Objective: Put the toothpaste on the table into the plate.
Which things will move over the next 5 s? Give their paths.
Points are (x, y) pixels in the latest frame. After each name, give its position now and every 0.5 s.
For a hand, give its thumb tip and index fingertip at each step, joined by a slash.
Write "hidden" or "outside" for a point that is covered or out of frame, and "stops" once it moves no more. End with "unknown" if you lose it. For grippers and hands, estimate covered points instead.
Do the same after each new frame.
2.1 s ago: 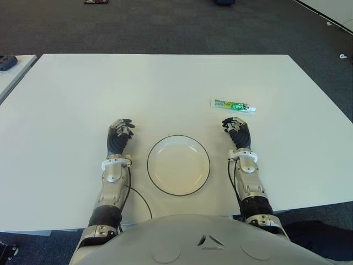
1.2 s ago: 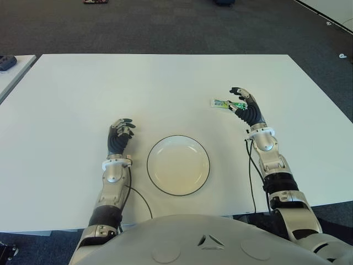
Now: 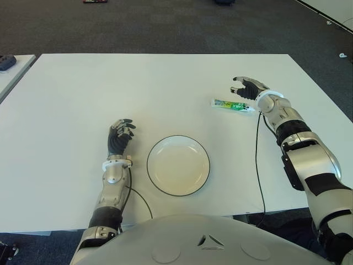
green and white toothpaste tube: (233, 105) (233, 105) (233, 105) (232, 107) (231, 107) (229, 107) (228, 108) (226, 111) (224, 115) (222, 118) (221, 119)
right robot hand: (231, 89)/(233, 79) (230, 102)/(232, 92) (228, 110)/(229, 99) (227, 115)/(228, 103) (225, 115)/(227, 103) (225, 116)/(226, 103) (224, 117)/(225, 104) (223, 116)/(224, 104) (222, 114)/(223, 105) (221, 112)/(222, 105) (220, 112)/(220, 105)

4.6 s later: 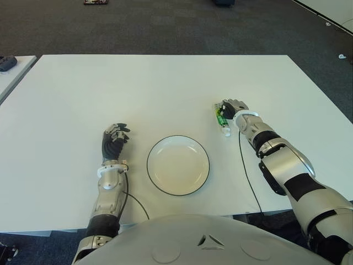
right robot hand: (221, 112)/(222, 105) (219, 112)/(220, 105) (217, 112)/(218, 105) (216, 113)/(216, 105) (212, 110)/(213, 98) (206, 104)/(204, 89) (201, 96)/(198, 81) (197, 89)/(197, 73) (203, 90)/(210, 79) (206, 97)/(215, 87) (207, 103)/(217, 96)

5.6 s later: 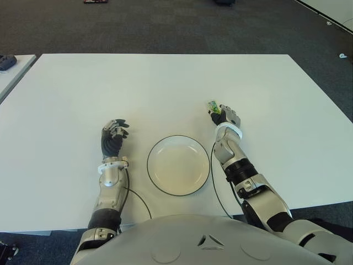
green and white toothpaste tube: (220, 117) (220, 117) (221, 118) (222, 118) (223, 118) (223, 118) (229, 117) (235, 116) (235, 116) (234, 116) (231, 114)
right robot hand: (210, 112)/(220, 106) (210, 113)/(222, 108) (211, 115)/(223, 109) (212, 115)/(223, 108) (213, 116)/(224, 108) (213, 116)/(224, 108) (217, 115)/(226, 106) (222, 113)/(229, 104) (223, 112)/(230, 103) (224, 111)/(231, 103) (222, 109)/(227, 102)

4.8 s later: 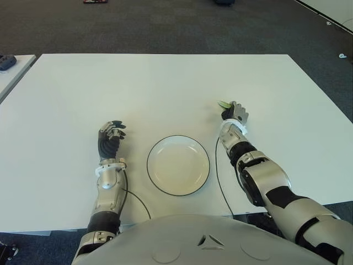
green and white toothpaste tube: (233, 116) (227, 109) (217, 105) (208, 111) (199, 124) (190, 138) (184, 148) (183, 152) (183, 157) (176, 161) (173, 163)
right robot hand: (224, 111)/(231, 103) (219, 106)/(223, 98) (209, 104)/(211, 94) (200, 112)/(198, 99) (191, 127)/(189, 114) (183, 142)/(179, 130) (177, 153)/(172, 141) (177, 154)/(167, 140) (175, 153)/(161, 135) (171, 147)/(160, 130) (177, 136)/(168, 120)

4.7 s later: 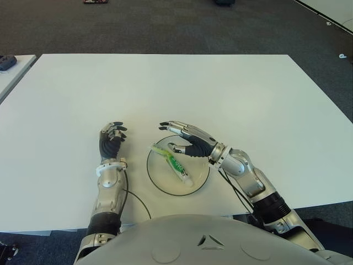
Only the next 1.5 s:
right robot hand: (169, 145)/(159, 128) (184, 129)/(175, 112) (203, 107)/(205, 92) (215, 119)/(215, 109)

